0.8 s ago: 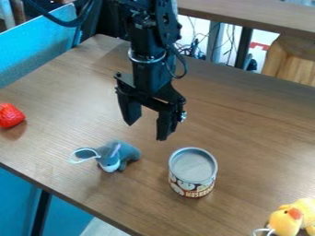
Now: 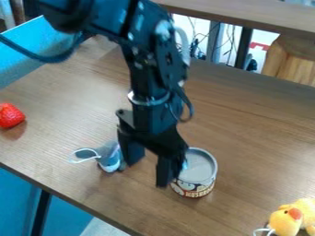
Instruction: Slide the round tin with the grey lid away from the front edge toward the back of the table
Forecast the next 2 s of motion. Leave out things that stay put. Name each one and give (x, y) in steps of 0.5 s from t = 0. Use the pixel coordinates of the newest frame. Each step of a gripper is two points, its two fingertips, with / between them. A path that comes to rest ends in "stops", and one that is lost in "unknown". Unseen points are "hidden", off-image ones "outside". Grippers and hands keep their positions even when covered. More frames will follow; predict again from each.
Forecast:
round tin with grey lid: (192, 172) (194, 170) (204, 154) (214, 136) (219, 124)
black robot gripper: (131, 165)/(161, 186) (150, 195)/(179, 219) (168, 172)/(197, 193) (182, 147)/(212, 163) (177, 134)/(206, 148)

